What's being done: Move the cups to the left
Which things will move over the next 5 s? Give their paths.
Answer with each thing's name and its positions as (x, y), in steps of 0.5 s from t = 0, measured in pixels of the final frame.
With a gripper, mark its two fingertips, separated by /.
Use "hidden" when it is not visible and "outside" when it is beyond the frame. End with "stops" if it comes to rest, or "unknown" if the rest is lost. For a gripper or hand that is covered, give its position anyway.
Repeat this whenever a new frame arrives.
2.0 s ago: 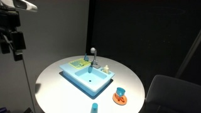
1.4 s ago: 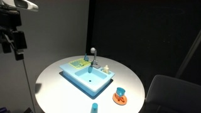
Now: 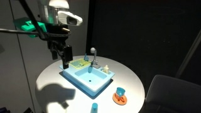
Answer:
gripper: (65, 69)/(55, 60) (74, 81)/(65, 70) (80, 92)/(70, 80) (88, 99)/(77, 86) (95, 103)/(83, 90) (102, 105)/(89, 93) (105, 104)/(92, 93) (103, 108)/(91, 97) (103, 112)/(90, 101) outside/(90, 104) (102, 112)/(91, 103)

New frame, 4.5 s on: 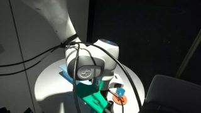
stacked blue and orange cups: (94, 110) (94, 110) (94, 110) (94, 109) (92, 104) (89, 93) (86, 75) (84, 58) (71, 57) (57, 63) (55, 69)
gripper: outside/(90, 104) (103, 112)/(91, 103) (98, 109)/(92, 105) (98, 109)/(93, 105) (97, 103)/(92, 99) (94, 93)/(88, 89) (91, 74)/(85, 71) (91, 55)/(84, 52) (76, 54)/(70, 53) (61, 61)/(55, 60) (58, 66)/(52, 65)

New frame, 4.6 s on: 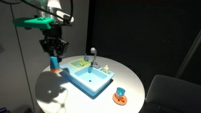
stacked blue and orange cups: (55, 64) (54, 70) (54, 76) (52, 84) (50, 89) stops
gripper: (59, 62)/(53, 61) (58, 68)/(52, 67) (58, 74)/(52, 73) (56, 81)/(51, 80) (53, 87)/(48, 86) (55, 88)/(47, 87) (57, 87)/(44, 86) (56, 83)/(43, 80) (53, 73)/(41, 70) (48, 66)/(38, 62) (50, 57)/(41, 52)

